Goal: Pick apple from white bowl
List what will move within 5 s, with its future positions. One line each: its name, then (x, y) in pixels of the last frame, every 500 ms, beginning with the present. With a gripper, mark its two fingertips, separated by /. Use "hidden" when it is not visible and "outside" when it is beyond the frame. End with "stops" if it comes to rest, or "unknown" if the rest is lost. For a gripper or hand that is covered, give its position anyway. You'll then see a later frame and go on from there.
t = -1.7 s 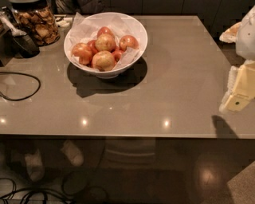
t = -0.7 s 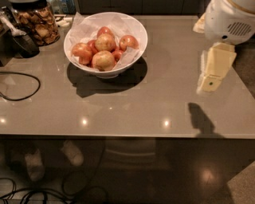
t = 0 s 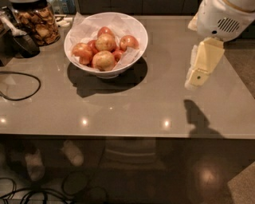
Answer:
robot gripper: (190, 87)/(190, 27) (176, 79)/(177, 23) (165, 72)/(166, 25) (156, 68)/(156, 28) (164, 70)/(162, 26) (171, 72)/(169, 25) (168, 72)/(164, 22) (165, 73)/(161, 16) (156, 68)/(150, 13) (143, 61)/(135, 11) (135, 58)/(126, 13)

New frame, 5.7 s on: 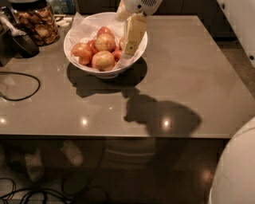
robot gripper: (126, 57)/(118, 19) (123, 61)/(115, 26) (119, 65)/(112, 33) (116, 67)/(108, 37) (114, 69)/(106, 41) (113, 70)/(105, 42) (112, 73)/(105, 46) (112, 74)/(104, 48) (112, 75)/(104, 49) stops

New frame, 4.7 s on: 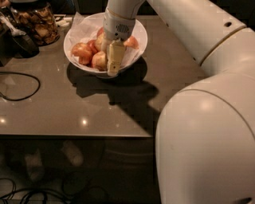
yellow-red apple: (104, 61) (104, 61) (104, 61) (103, 62) (103, 62) (103, 62) (103, 60) (103, 58) (105, 55) (106, 51) (107, 43)
robot gripper: (112, 75)/(104, 51) (112, 76)/(103, 51) (110, 76)/(102, 51) (109, 74)/(102, 51) (108, 73)/(102, 51) (107, 73)/(102, 51) (106, 69)/(101, 49) (106, 66)/(100, 46) (108, 64)/(103, 43) (111, 60)/(105, 38) (114, 52)/(108, 30)

